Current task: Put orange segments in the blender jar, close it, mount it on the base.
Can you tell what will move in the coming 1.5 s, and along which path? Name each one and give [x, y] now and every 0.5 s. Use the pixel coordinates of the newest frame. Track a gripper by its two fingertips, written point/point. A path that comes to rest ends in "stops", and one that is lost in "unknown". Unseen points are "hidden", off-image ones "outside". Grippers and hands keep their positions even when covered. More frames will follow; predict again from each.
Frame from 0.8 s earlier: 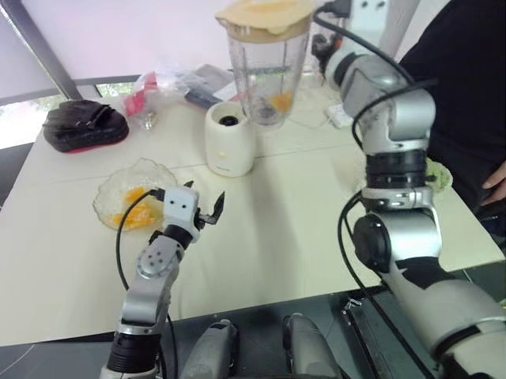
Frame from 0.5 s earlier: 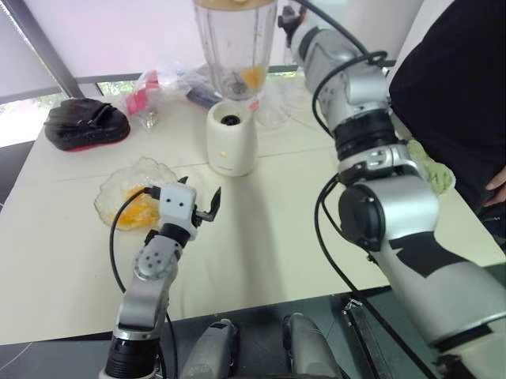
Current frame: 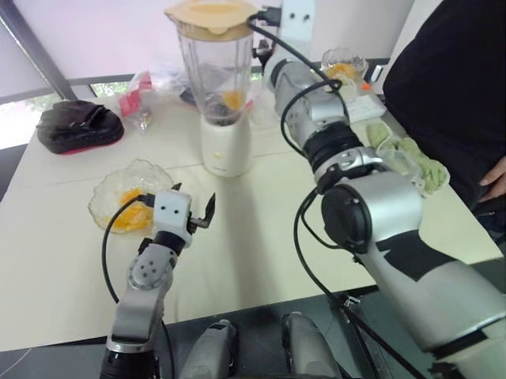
clear blender jar with yellow lid: [221, 57] [222, 57] [224, 61] [226, 65]
right gripper: [267, 44]/[277, 46] [268, 46]/[277, 47] [266, 81]/[289, 83] [264, 117]/[301, 119]

